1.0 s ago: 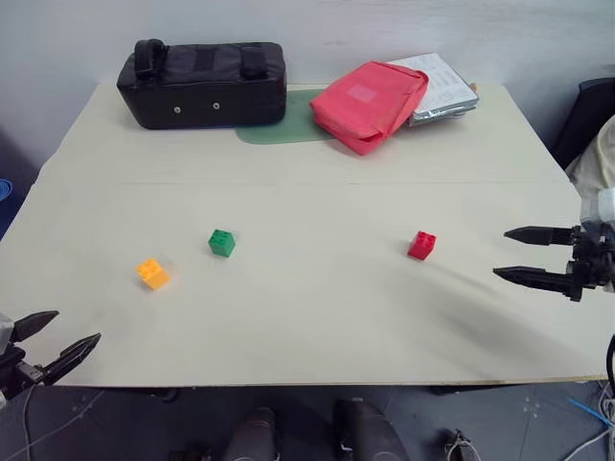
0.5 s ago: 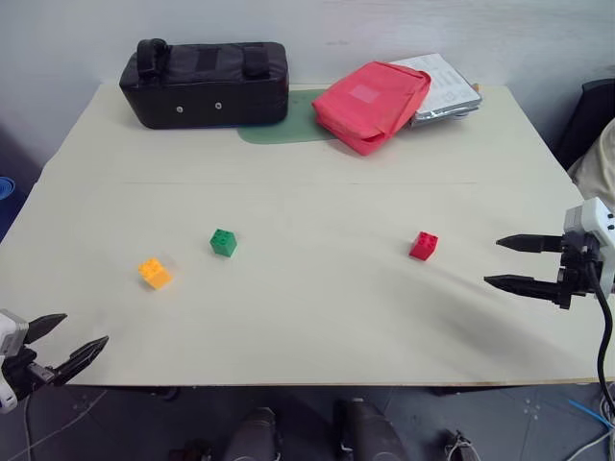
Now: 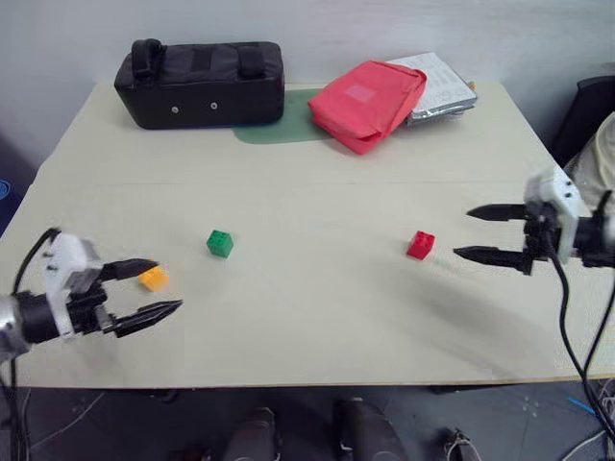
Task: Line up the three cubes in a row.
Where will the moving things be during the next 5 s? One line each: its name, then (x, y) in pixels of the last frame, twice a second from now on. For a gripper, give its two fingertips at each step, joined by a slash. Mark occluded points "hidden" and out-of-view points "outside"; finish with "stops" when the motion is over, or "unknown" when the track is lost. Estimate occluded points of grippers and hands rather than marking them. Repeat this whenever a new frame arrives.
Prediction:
red cube: (422, 245) (422, 245) (422, 245) (398, 310) (383, 323) stops
left gripper: (160, 263)/(184, 302) (251, 249)/(251, 304) (271, 240)/(268, 296) (282, 265)/(271, 322) (290, 273)/(276, 331) (257, 267)/(255, 319) (200, 259)/(219, 302) (111, 296)/(150, 323) (176, 223)/(213, 241) (221, 229)/(248, 236) (228, 228)/(248, 240)
right gripper: (466, 213)/(453, 251) (427, 216)/(414, 248) (423, 233)/(414, 252) (393, 297)/(395, 320) (378, 311)/(380, 335) (384, 288)/(386, 322) (402, 245)/(406, 297) (400, 228)/(404, 279) (389, 235)/(392, 286) (381, 234)/(381, 287) (381, 237)/(381, 291)

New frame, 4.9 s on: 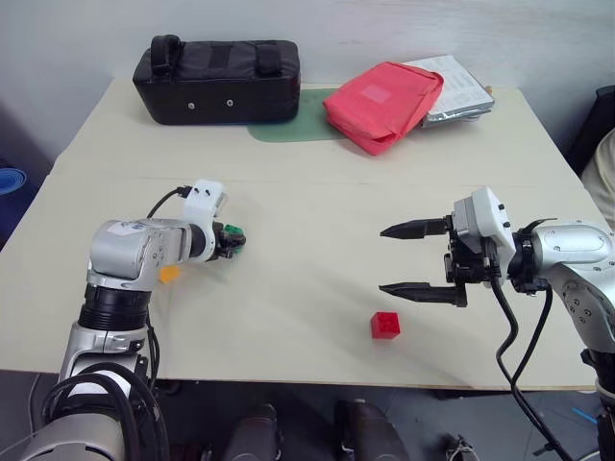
green cube: (232, 239) (239, 232) (286, 290) (302, 313) (298, 314) stops
orange cube: (156, 273) (156, 273) (156, 273) (156, 273) hidden (156, 273) (156, 273) (156, 273) (153, 270) (174, 278) (202, 289)
left gripper: (226, 230)/(246, 240) (236, 224)/(256, 237) (285, 281)/(295, 302) (300, 298)/(306, 325) (291, 285)/(296, 320) (268, 270)/(273, 311) (130, 299)/(159, 330) (111, 270)/(139, 300) (143, 254)/(162, 282) (176, 262)/(187, 289) (206, 275)/(211, 302)
right gripper: (380, 233)/(379, 287) (388, 253)/(389, 306) (405, 287)/(410, 343) (412, 296)/(418, 353) (408, 286)/(412, 342) (403, 275)/(406, 328) (385, 247)/(392, 298) (377, 245)/(385, 297) (376, 247)/(381, 303) (379, 257)/(383, 313) (383, 268)/(387, 324)

